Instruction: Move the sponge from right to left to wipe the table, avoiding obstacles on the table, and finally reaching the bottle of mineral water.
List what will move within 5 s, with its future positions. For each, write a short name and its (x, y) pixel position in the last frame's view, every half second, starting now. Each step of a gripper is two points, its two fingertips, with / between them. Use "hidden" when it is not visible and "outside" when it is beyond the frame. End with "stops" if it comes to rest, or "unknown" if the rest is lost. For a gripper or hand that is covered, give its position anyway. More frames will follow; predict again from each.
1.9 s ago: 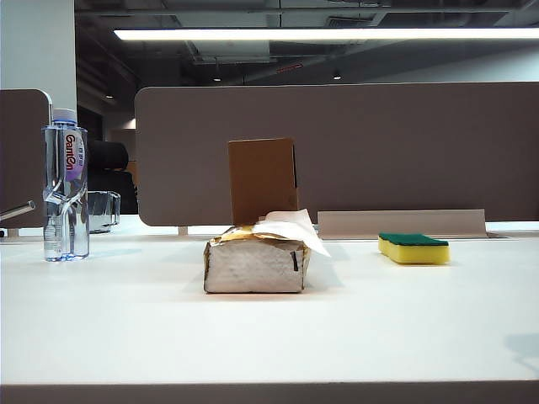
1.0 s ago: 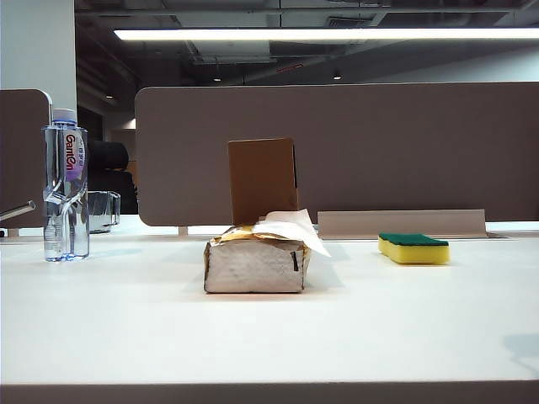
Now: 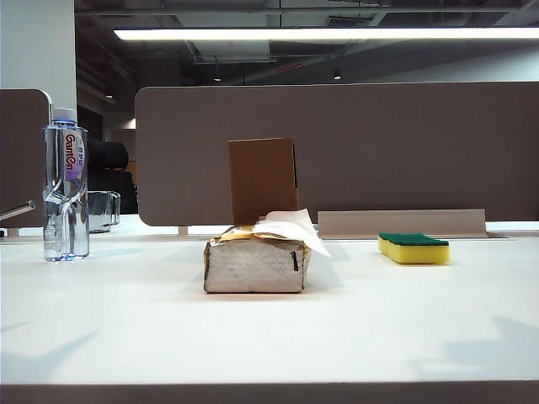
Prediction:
robot's right gripper: outside outside outside (440, 65)/(487, 96) (417, 153)/(461, 180) (404, 198)/(445, 222) (408, 239)/(450, 260) (399, 239)/(440, 258) (415, 257)/(422, 260) (422, 262)/(424, 263) (427, 264)/(429, 265)

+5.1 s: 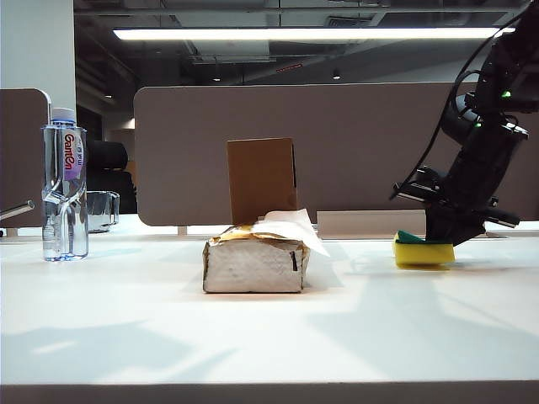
yellow and green sponge: (423, 250) (431, 256) (464, 267) (515, 285) (529, 303) (533, 308) (510, 316) (430, 311) (311, 310) (215, 312) (203, 316)
robot's right gripper: (427, 264)/(429, 264) (433, 271)/(435, 272) (469, 284)/(471, 284) (531, 302)/(535, 303) outside outside (526, 315)/(530, 316) (434, 326)/(437, 328) (318, 324)/(322, 326) (228, 321)/(231, 323) (210, 313)/(233, 324)

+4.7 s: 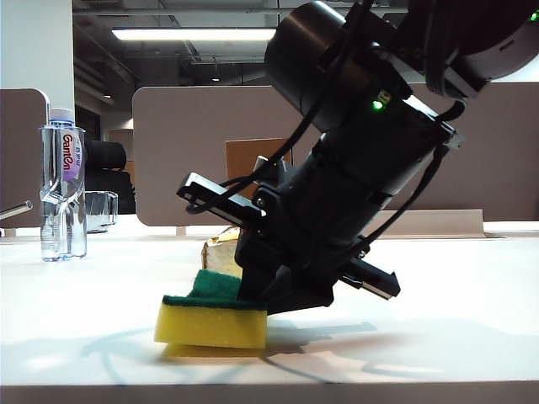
yellow and green sponge: (215, 312) (196, 318) (189, 321) stops
robot's left gripper: outside outside outside outside outside outside outside outside outside outside (15, 110)/(40, 19)
robot's right gripper: (228, 321)/(231, 323) (198, 307)/(234, 324) (217, 253)/(263, 278) (245, 177)/(295, 208) (403, 83)/(453, 116) outside outside outside outside outside outside

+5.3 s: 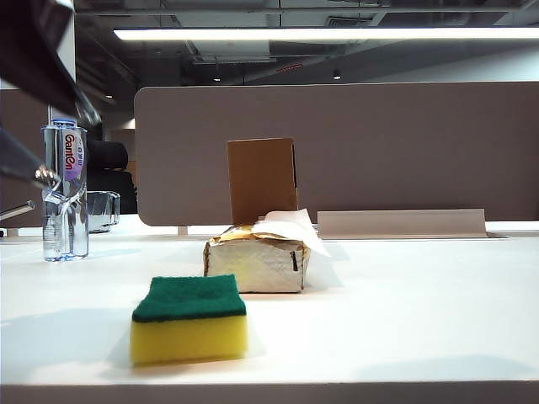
yellow and green sponge: (189, 321) (189, 321) (189, 321) (189, 321) (197, 321) (201, 322) (198, 321) (196, 320) (184, 317) (136, 309) (80, 302)
robot's left gripper: (58, 175)/(94, 112) (96, 218)/(138, 164) (138, 275)/(186, 230) (137, 308)/(191, 262) (171, 318)/(226, 272) (184, 325)/(227, 293) (192, 326)/(199, 320) (192, 325)/(194, 324) (183, 327)/(185, 326) (127, 329)/(129, 328) (61, 323)/(63, 322)

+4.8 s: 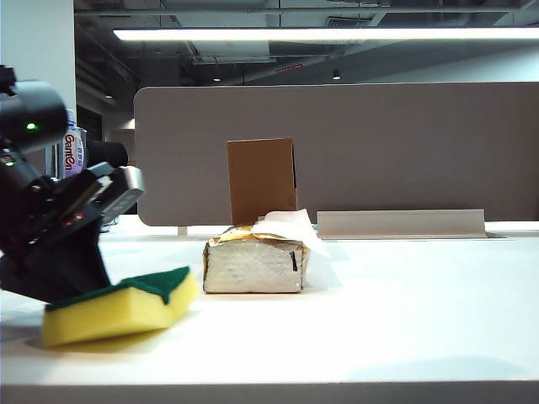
yellow and green sponge: (122, 307) (35, 296) hidden (2, 280) (1, 272) (9, 266) (25, 263) (32, 262) stops
robot's left gripper: (110, 327)/(112, 326) (1, 320)/(3, 319) outside outside outside outside (20, 271)/(21, 270) (14, 269)/(32, 265) (4, 258)/(35, 252) (2, 223)/(37, 216) (8, 106)/(40, 95)

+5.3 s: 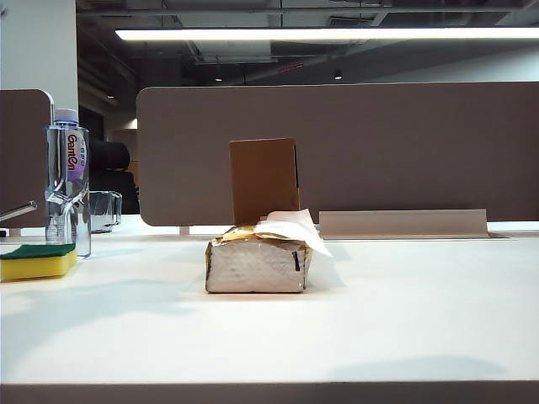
robot's left gripper: (9, 16)/outside outside outside outside outside outside outside outside outside outside outside
robot's right gripper: outside outside outside outside outside outside outside (531, 5)/(533, 5) (525, 37)/(527, 38) outside outside

